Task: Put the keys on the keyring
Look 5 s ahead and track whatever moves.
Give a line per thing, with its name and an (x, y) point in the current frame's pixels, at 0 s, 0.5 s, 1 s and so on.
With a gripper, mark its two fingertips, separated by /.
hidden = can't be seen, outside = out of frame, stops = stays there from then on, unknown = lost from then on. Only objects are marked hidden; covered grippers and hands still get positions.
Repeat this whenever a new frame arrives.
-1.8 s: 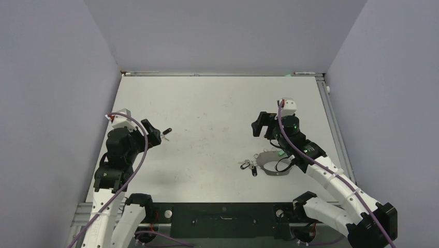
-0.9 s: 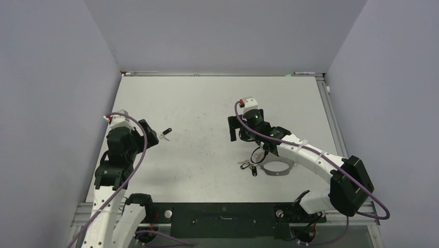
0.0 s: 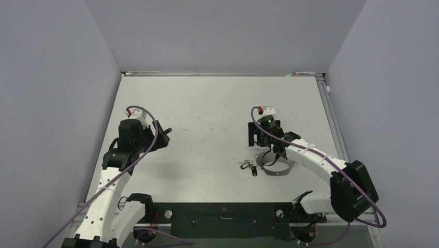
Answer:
robot's left gripper: (154, 143)/(168, 139) (160, 143)/(172, 141) (162, 144)/(174, 142) (162, 144)/(174, 142) (162, 144)/(174, 142) (162, 144)/(174, 142) (163, 145)/(174, 142) (155, 141)/(168, 138) (137, 137)/(153, 132) stops
robot's right gripper: (251, 139)/(267, 138) (258, 145)/(271, 145) (264, 148)/(273, 149) (263, 149)/(269, 149) (264, 151)/(268, 151) (266, 151)/(266, 151) (258, 146)/(269, 146) (211, 133)/(221, 130) (163, 134)/(172, 130) (147, 133)/(154, 131) (157, 133)/(162, 132)

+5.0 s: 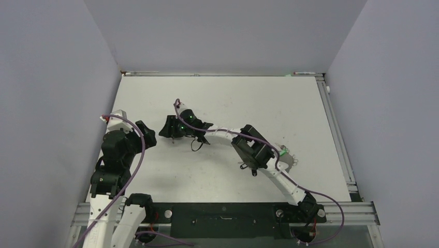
key with black tag: (171, 138) (193, 144) (203, 146) stops
robot's left gripper: (137, 137)/(153, 132) (140, 137)/(156, 132) (168, 143)/(184, 141) (190, 138)/(200, 139) (205, 139)/(209, 140) (204, 140)/(207, 141) stops
robot's right gripper: (159, 133)/(165, 133) (193, 145)/(199, 144) (226, 140)/(234, 138) (246, 139)/(255, 138) (252, 144)/(260, 143) stops

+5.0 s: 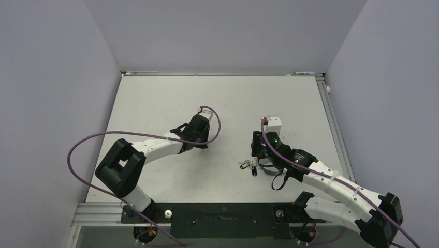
key with black tag: (204, 147) (204, 147) (204, 147) hidden hidden hidden hidden (218, 150) (222, 152) (223, 155) (222, 156)
robot's left gripper: (207, 142)/(207, 142) (203, 143)/(207, 144) (205, 141)/(209, 142) (207, 141)/(209, 142) (208, 142)/(208, 142) (209, 141)/(209, 141) (213, 145)/(213, 145) (220, 146)/(220, 146) (223, 149)/(223, 149) stops
robot's right gripper: (252, 145)/(261, 144) (251, 145)/(260, 143) (251, 146)/(260, 145) (251, 146)/(260, 145) (251, 146)/(260, 145) (251, 146)/(260, 145) (245, 146)/(254, 143) (237, 150)/(244, 142) (235, 156)/(240, 146) (230, 159)/(233, 149) (222, 163)/(225, 151)

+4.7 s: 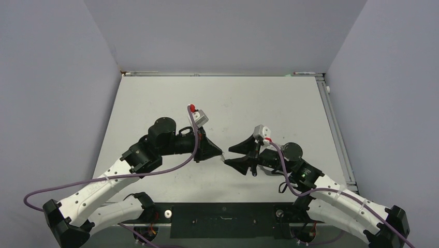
key with black tag: (222, 156) (222, 156) (222, 156) (222, 156) (222, 156) (221, 157) (225, 157) (234, 150) (253, 142) (267, 137) (246, 154)
robot's left gripper: (222, 152)/(222, 152) (222, 152)/(222, 152) (222, 152)/(222, 152) (223, 152)/(223, 152) (223, 152)/(223, 152) (223, 152)/(223, 152) (220, 147)/(225, 157) (218, 141)/(225, 150) (217, 131)/(232, 138) (236, 136)/(245, 145) (230, 147)/(232, 161)
robot's right gripper: (225, 160)/(228, 150) (221, 163)/(224, 151) (220, 162)/(222, 151) (219, 159)/(222, 149) (220, 155)/(221, 151) (220, 153)/(220, 153) (222, 154)/(222, 153) (238, 141)/(238, 141) (260, 134)/(261, 134) (266, 133)/(267, 133) (243, 152)/(243, 151)

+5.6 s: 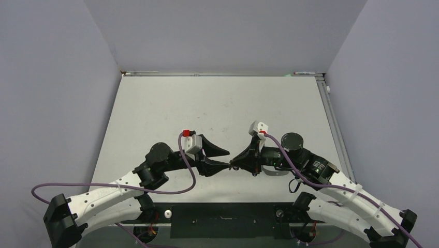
robot's left gripper: (230, 155)/(231, 164) (230, 157)/(231, 162) (232, 161)/(232, 163) (232, 161)/(232, 161) (233, 163)/(233, 163) (233, 164)/(233, 164) (223, 152)/(223, 152) (207, 151)/(207, 151) (214, 161)/(214, 161) (220, 163)/(221, 163) (218, 161)/(223, 164)
robot's right gripper: (231, 162)/(231, 161) (231, 163)/(231, 163) (231, 164)/(232, 164) (230, 166)/(231, 165) (231, 167)/(231, 166) (231, 166)/(231, 165) (235, 152)/(246, 143) (253, 144)/(267, 142) (269, 144)/(279, 146) (266, 147)/(274, 148) (265, 148)/(271, 148)

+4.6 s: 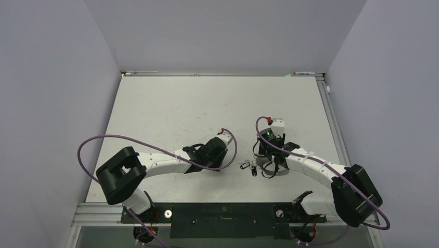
flat metal keyring with tags: (274, 163) (274, 163) (274, 163) (273, 164) (255, 170) (236, 177) (218, 183) (220, 186) (224, 195) (222, 189) (222, 190)
robot's left gripper: (220, 163)/(221, 164) (218, 161)/(224, 164) (218, 159)/(224, 162) (218, 156)/(224, 159) (217, 148)/(223, 152) (213, 150)/(218, 155) (216, 160)/(218, 166) (222, 176)/(222, 181) (224, 180)/(224, 184) stops
robot's right gripper: (265, 148)/(273, 149) (264, 148)/(270, 149) (264, 151)/(267, 151) (267, 151)/(267, 151) (258, 145)/(258, 144) (235, 153)/(236, 152) (223, 176)/(223, 175) (224, 182)/(224, 181) (224, 185)/(224, 185) stops

